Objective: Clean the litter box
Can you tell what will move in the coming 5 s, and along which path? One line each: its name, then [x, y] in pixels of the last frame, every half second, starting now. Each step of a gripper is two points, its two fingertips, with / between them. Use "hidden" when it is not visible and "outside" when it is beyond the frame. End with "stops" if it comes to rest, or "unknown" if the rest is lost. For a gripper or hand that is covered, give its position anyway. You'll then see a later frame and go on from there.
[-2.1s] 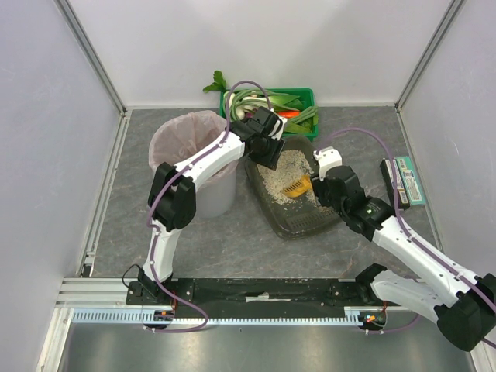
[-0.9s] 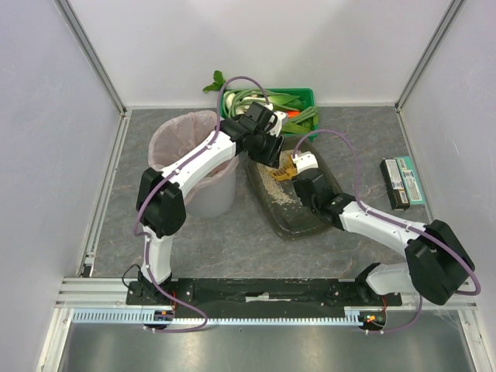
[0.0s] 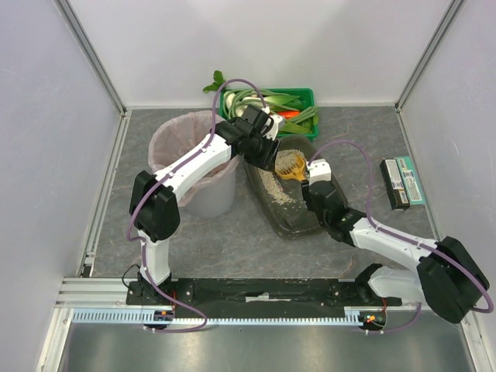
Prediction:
yellow slotted litter scoop: [296, 171] [299, 172] [304, 173] [308, 173] [309, 174] [309, 172] [308, 170] [306, 168] [303, 168] [301, 171] [301, 172]
robot's left gripper: [265, 166]/[274, 170] [267, 165]/[276, 168] [269, 154]/[279, 156] [267, 153]/[276, 155] [267, 153]/[277, 154] [267, 152]/[277, 154] [268, 152]/[277, 153] [268, 151]/[277, 152] [269, 150]/[278, 150] [269, 148]/[278, 149] [271, 145]/[280, 146]
robot's right gripper: [306, 192]/[318, 189] [308, 190]/[320, 188] [315, 196]/[328, 194] [322, 202]/[335, 200] [324, 200]/[336, 197] [325, 199]/[337, 196] [324, 197]/[337, 194] [322, 196]/[334, 192] [322, 193]/[335, 190] [321, 195]/[334, 191] [323, 198]/[335, 194]

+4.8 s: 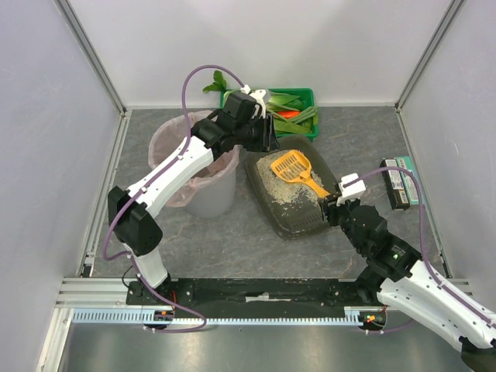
yellow slotted litter scoop: [299, 173] [305, 166] [292, 142] [263, 134] [230, 133] [220, 142] [229, 143] [227, 162] [242, 136] [282, 126] [295, 155]
grey bin with pink liner: [196, 162] [196, 162] [196, 162] [198, 162] [201, 162] [205, 163] [208, 163] stops
robot's left gripper: [270, 146]/[279, 147] [266, 138]/[274, 138] [175, 114]/[188, 108] [149, 154]/[162, 145] [162, 157]/[169, 153] [169, 155]/[174, 152] [172, 152]/[177, 149] [176, 150]/[181, 148] [171, 152]/[185, 145] [161, 143]/[182, 134] [152, 142]/[175, 133]
robot's right gripper: [319, 198]/[331, 194] [327, 193]/[340, 189] [321, 168]/[335, 162] [282, 157]/[294, 147] [256, 153]/[265, 141] [246, 154]/[250, 142] [254, 163]/[255, 152] [259, 181]/[261, 172] [265, 164]/[274, 155] [309, 149]/[324, 144] [311, 180]/[324, 177]

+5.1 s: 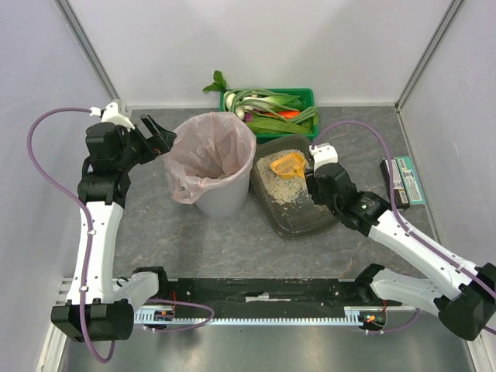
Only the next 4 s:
robot's left gripper: [151, 144]/[174, 134] [150, 147]/[173, 137] [149, 150]/[171, 139] [149, 151]/[172, 140] [150, 155]/[173, 144] [148, 157]/[171, 145] [143, 159]/[166, 148] [138, 161]/[162, 151] [138, 161]/[163, 152]
robot's right gripper: [310, 188]/[322, 184] [305, 190]/[316, 187] [301, 190]/[312, 187] [305, 194]/[316, 191] [301, 196]/[316, 192] [299, 192]/[315, 187] [315, 165]/[338, 163] [353, 152]/[381, 155] [365, 155]/[393, 159]

